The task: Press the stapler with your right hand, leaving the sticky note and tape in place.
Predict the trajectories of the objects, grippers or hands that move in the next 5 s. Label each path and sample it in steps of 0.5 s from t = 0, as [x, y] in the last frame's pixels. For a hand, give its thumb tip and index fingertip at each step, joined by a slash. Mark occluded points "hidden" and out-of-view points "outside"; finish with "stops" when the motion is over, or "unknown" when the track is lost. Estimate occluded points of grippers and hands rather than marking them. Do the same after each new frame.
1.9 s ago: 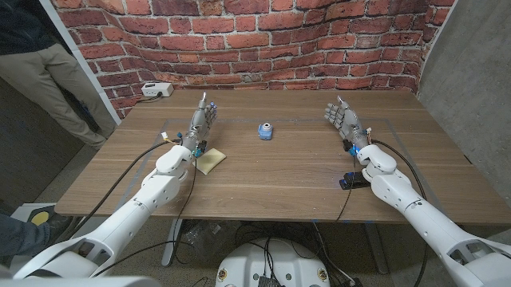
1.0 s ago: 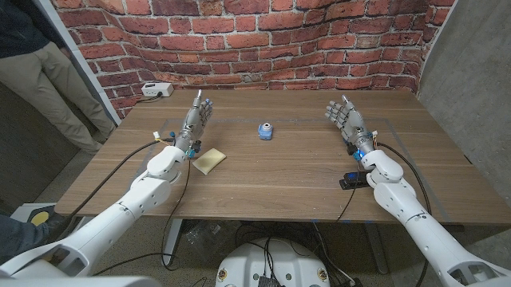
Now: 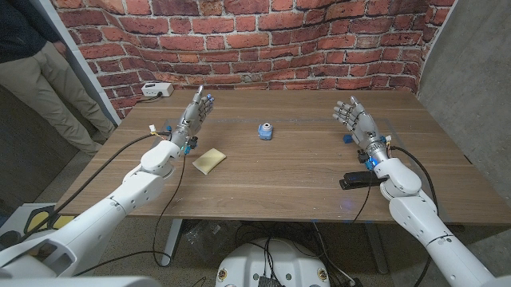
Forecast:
left robot hand: [202, 87]/[210, 96] [204, 86]/[213, 96] [206, 85]/[215, 94] [209, 83]/[217, 92] [212, 83]/[219, 92] [214, 85]/[221, 93] [216, 86]/[222, 95] [215, 83]/[222, 93] stops
right robot hand: [352, 97]/[338, 103] [356, 99]/[340, 104] [362, 101]/[343, 107] [370, 107]/[349, 112] [380, 113]/[357, 117] [389, 118]/[364, 122] [390, 126]/[367, 128] [380, 136]/[366, 134] [366, 147]/[363, 141] [356, 157]/[360, 146] [349, 165]/[357, 151]

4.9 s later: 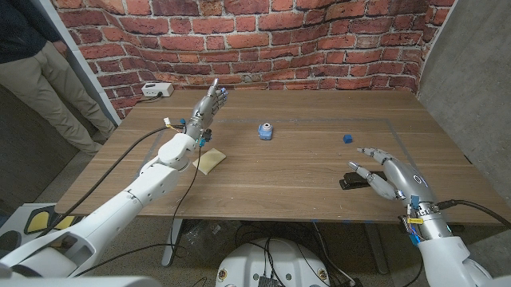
right robot hand: [350, 163]/[357, 150] [347, 169]/[355, 155] [346, 174]/[352, 161] [345, 178]/[352, 164] [345, 181]/[351, 168] [345, 182]/[350, 171] [345, 183]/[349, 174] [345, 183]/[348, 177] stops

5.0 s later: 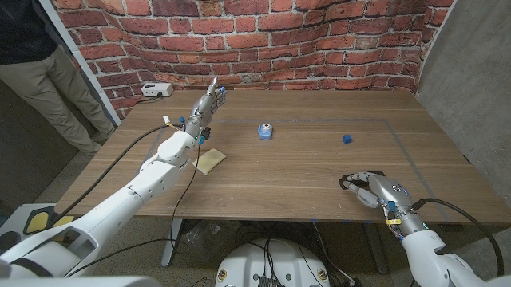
right robot hand: [344, 183]/[347, 179] [344, 183]/[346, 179] [345, 183]/[347, 179] [345, 182]/[347, 178] [345, 180]/[347, 175] [345, 176]/[347, 171] [346, 169]/[347, 165] [347, 161]/[348, 155] [345, 148]/[349, 140] [346, 138]/[350, 128] [351, 126]/[352, 118]

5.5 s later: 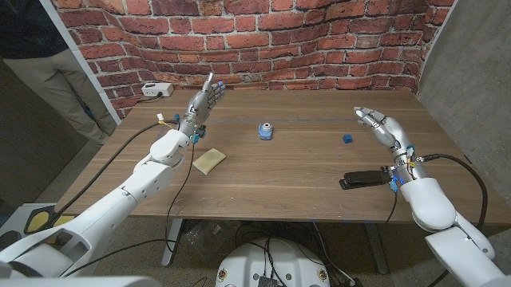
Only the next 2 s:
right robot hand: [358, 112]/[354, 108] [360, 104]/[354, 102] [362, 94]/[353, 95] [364, 88]/[350, 91] [365, 84]/[347, 88]

